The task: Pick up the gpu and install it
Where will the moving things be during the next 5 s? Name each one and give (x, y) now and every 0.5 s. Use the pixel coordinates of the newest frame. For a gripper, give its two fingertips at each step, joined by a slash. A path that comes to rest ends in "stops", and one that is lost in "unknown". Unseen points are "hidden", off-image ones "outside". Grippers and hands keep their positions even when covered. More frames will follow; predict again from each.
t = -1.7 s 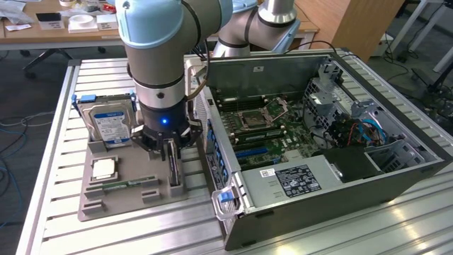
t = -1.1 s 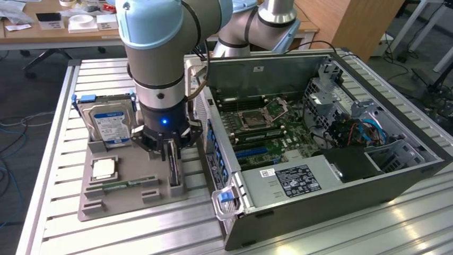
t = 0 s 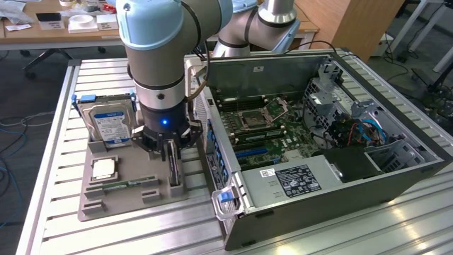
graphics card: (173, 159) (173, 159) (173, 159) (173, 159) (173, 159) (173, 159) (173, 159) (172, 155) (172, 152) (172, 149) (171, 145)
black two-finger gripper: (164, 161)/(179, 159) (164, 161)/(179, 159) (165, 161)/(178, 159) (167, 161)/(177, 159) (167, 161)/(177, 159) (167, 161)/(177, 159) (167, 161)/(177, 159) (167, 157)/(177, 156) (166, 154)/(177, 152) (166, 150)/(176, 149) (165, 146)/(176, 145)

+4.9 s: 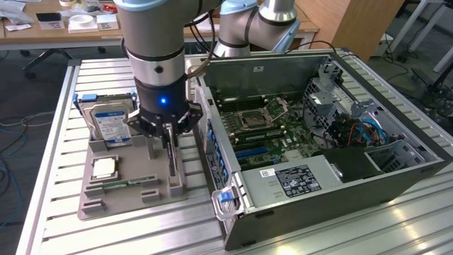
graphics card: (171, 146) (171, 141) (171, 137) (170, 132) (170, 128) (169, 123) (169, 119) (168, 115) (168, 110) (167, 104) (167, 100)
black two-finger gripper: (166, 147)/(176, 146) (165, 143)/(176, 142) (164, 139)/(176, 137) (164, 134)/(175, 133) (163, 130)/(175, 128) (162, 126)/(174, 124) (162, 122)/(174, 120) (161, 118)/(174, 116) (160, 113)/(173, 112) (160, 108)/(173, 107) (160, 104)/(173, 103)

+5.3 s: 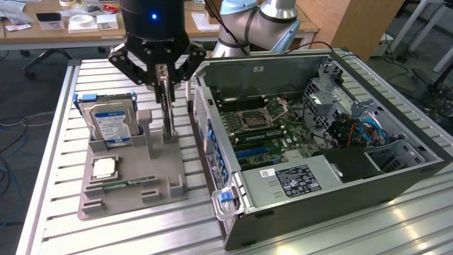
graphics card: (166, 98) (166, 96) (166, 95) (166, 93) (166, 91) (167, 90) (167, 89) (168, 88) (171, 87) (176, 86) (181, 86)
black two-finger gripper: (159, 102)/(173, 101) (159, 101)/(173, 99) (159, 100)/(173, 98) (159, 98)/(173, 97) (159, 96)/(173, 95) (159, 95)/(173, 94) (159, 94)/(174, 93) (160, 93)/(175, 92) (163, 93)/(178, 91) (168, 92)/(182, 91) (172, 92)/(187, 90)

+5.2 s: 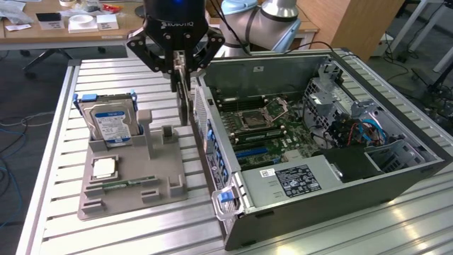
graphics card: (183, 86) (189, 85) (196, 84) (202, 83) (207, 82) (213, 81) (218, 80) (224, 80) (229, 79) (234, 78) (236, 77)
black two-finger gripper: (174, 91)/(189, 90) (181, 90)/(195, 89) (188, 89)/(202, 88) (194, 88)/(207, 87) (200, 87)/(213, 86) (205, 87)/(219, 85) (211, 86)/(224, 84) (216, 85)/(229, 83) (221, 84)/(234, 82) (226, 83)/(239, 81) (229, 82)/(242, 81)

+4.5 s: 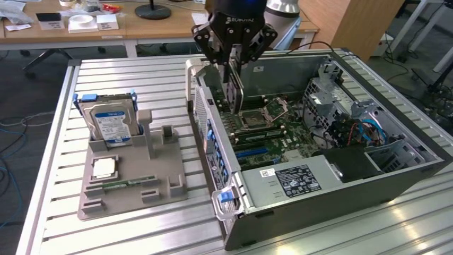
graphics card: (234, 78) (236, 77) (239, 77) (242, 76) (244, 76) (245, 76) (247, 76) (249, 75) stops
black two-finger gripper: (226, 83)/(239, 81) (229, 82)/(242, 81) (231, 81)/(244, 80) (234, 81)/(247, 79) (236, 80)/(249, 79) (238, 80)/(250, 79) (239, 80)/(252, 78) (241, 79)/(253, 78) stops

